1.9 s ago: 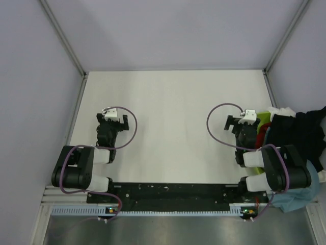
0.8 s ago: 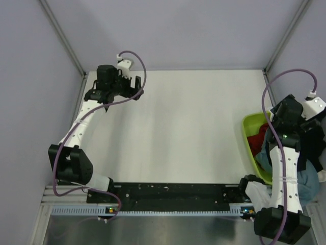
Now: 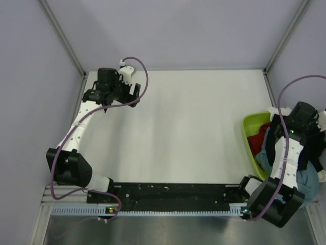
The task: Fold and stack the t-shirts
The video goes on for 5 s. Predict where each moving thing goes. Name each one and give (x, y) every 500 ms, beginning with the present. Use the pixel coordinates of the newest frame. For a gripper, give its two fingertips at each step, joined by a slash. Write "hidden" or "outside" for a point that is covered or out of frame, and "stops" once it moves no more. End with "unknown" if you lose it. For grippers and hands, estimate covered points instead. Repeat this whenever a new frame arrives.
black t-shirt: (298, 140) (283, 128) (166, 85) (155, 101) (145, 117) (138, 127) (139, 108) (140, 89) (144, 94) (159, 98) (160, 97)
robot's left gripper: (125, 93)/(139, 100) (118, 92)/(133, 98) (77, 88)/(96, 90) (83, 88)/(97, 92) (107, 103)/(116, 109) (113, 113)/(119, 121) (115, 118)/(115, 118) (88, 80)/(88, 80) (105, 79)/(105, 79) (124, 72)/(134, 81) (147, 111)/(152, 120)
robot's right gripper: (316, 132)/(317, 132) (256, 49)/(257, 49) (176, 27)/(176, 26) (170, 77)/(170, 76) (188, 105)/(189, 105) (194, 102)/(195, 102) (197, 89)/(197, 88) (206, 74)/(207, 74) (203, 83)/(203, 82) (202, 84)/(203, 84) (203, 87)/(204, 87)

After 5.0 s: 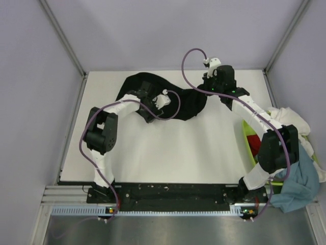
black t-shirt: (160, 97) (167, 95) (166, 99) (163, 112) (162, 119) (161, 115) (160, 110) (160, 110) (160, 110) (160, 109) (164, 103)
robot's left gripper: (147, 113)/(152, 122) (147, 117)/(147, 117) (109, 80)/(109, 80) (67, 78)/(67, 78) (107, 70)/(107, 70) (108, 59)/(117, 67) (85, 89)/(96, 99) (85, 123)/(91, 136) (89, 120)/(91, 134) (90, 124)/(90, 124) (89, 115)/(89, 115)
robot's right gripper: (203, 87)/(204, 87) (205, 86)/(206, 86) (226, 58)/(227, 58) (243, 74)/(244, 74) (214, 53)/(215, 53) (201, 63)/(217, 60) (178, 100)/(190, 87) (173, 170)/(165, 153) (173, 177)/(167, 168) (176, 164)/(176, 164) (194, 125)/(194, 124)

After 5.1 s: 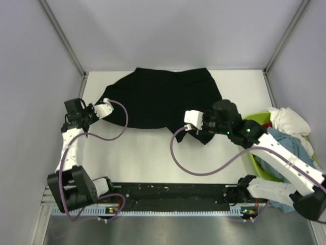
black t-shirt: (165, 102) (169, 107) (167, 103) (169, 55) (184, 62) (158, 125) (152, 137) (153, 135) (154, 133) stops
robot's left gripper: (89, 115)/(89, 115) (86, 111)/(86, 111) (75, 85)/(75, 85) (75, 26)/(75, 26) (73, 50)/(73, 50) (77, 142)/(77, 142) (84, 149)/(84, 149) (83, 148)/(83, 148) (81, 148)/(81, 148) (82, 149)/(82, 149) (80, 146)/(85, 150)
robot's right gripper: (196, 123)/(196, 122) (222, 105)/(222, 105) (232, 58)/(233, 57) outside (244, 47)/(245, 46) (197, 167)/(197, 167) (199, 156)/(198, 155) (194, 130)/(194, 130) (193, 125)/(193, 124) (192, 122)/(192, 121) (191, 120)/(191, 118)

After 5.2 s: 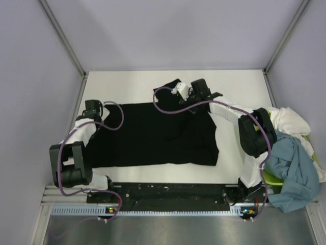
black t-shirt: (153, 132) (153, 131) (152, 131) (151, 130) (152, 130) (153, 130) (155, 132) (159, 136) stops
robot's left gripper: (79, 130)/(86, 135) (159, 126)/(161, 134) (177, 134)/(178, 140) (170, 117)/(172, 122) (148, 105)/(153, 111) (106, 151)/(111, 157) (91, 162)/(96, 168) (93, 160)/(98, 167) (98, 127)/(105, 133) (90, 105)/(98, 105) (95, 110)/(103, 110)
robot's right gripper: (189, 108)/(193, 102) (204, 111)/(209, 111) (205, 158)/(205, 158) (207, 158)/(208, 158) (211, 150)/(219, 154) (213, 151)/(221, 155) (221, 158)/(222, 158) (230, 165)/(231, 166) (223, 118)/(236, 125) (196, 76)/(206, 78) (183, 90)/(193, 91)

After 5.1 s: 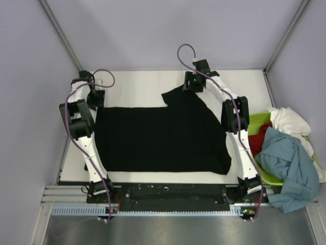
black t-shirt: (161, 137) (161, 137) (161, 139) (160, 146) (159, 151) (159, 151) (159, 152) (158, 152) (157, 154) stops
robot's left gripper: (96, 110)/(104, 110) (103, 109)/(103, 109) (99, 112)/(99, 112) (94, 125)/(94, 125) (90, 143)/(90, 143) (81, 148)/(90, 153) (127, 131)/(130, 136) (177, 134)/(180, 138) (179, 144)/(179, 144) (177, 148)/(177, 148) (173, 146)/(174, 148)
robot's right gripper: (182, 91)/(191, 92) (185, 93)/(185, 93) (186, 93)/(186, 93) (201, 125)/(201, 125) (204, 144)/(204, 144) (205, 150)/(213, 152) (205, 133)/(213, 135) (202, 146)/(210, 148) (206, 151)/(207, 151) (206, 154)/(208, 154) (207, 144)/(215, 146)

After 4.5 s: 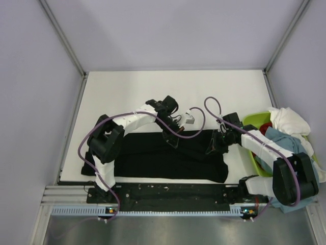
black t-shirt: (156, 156) (156, 156) (160, 150) (163, 139) (162, 134) (172, 122) (174, 120) (175, 119) (175, 121) (180, 123) (186, 124)
robot's left gripper: (177, 147)/(177, 147) (174, 146)/(174, 148) (169, 154)/(170, 155) (149, 134)/(150, 137) (111, 143)/(114, 145) (132, 154)/(133, 157) (137, 150)/(138, 155) (140, 141)/(142, 146) (134, 138)/(137, 143) (139, 146)/(141, 155) (149, 165)/(143, 177)
robot's right gripper: (206, 153)/(208, 154) (207, 148)/(214, 150) (211, 133)/(213, 134) (196, 87)/(202, 89) (211, 112)/(212, 112) (207, 90)/(207, 90) (207, 73)/(215, 72) (164, 159)/(162, 145) (165, 183)/(160, 171) (177, 177)/(177, 177) (192, 183)/(192, 183)

